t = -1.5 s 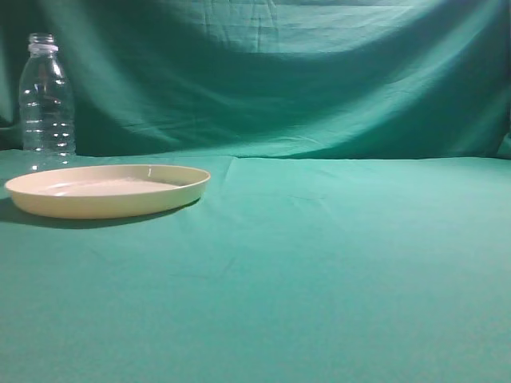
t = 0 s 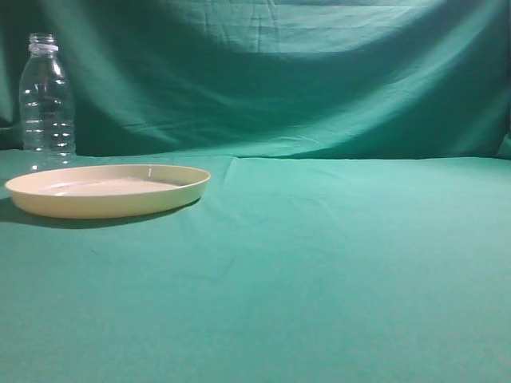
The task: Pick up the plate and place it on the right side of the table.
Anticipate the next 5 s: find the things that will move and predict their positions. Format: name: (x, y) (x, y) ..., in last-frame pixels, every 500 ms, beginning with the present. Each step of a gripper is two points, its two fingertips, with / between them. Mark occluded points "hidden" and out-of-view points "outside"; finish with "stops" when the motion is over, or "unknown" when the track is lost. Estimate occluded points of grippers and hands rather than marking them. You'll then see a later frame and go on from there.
cream plastic plate: (108, 191) (108, 191) (108, 191) (108, 191) (105, 191) (188, 162) (313, 131) (381, 158) (449, 185) (477, 196) (477, 196)
black robot gripper: outside outside (292, 65)/(318, 70) (189, 151)/(241, 154) (191, 182)/(214, 185) (264, 141)/(274, 139) (347, 80)/(356, 78) outside outside outside outside

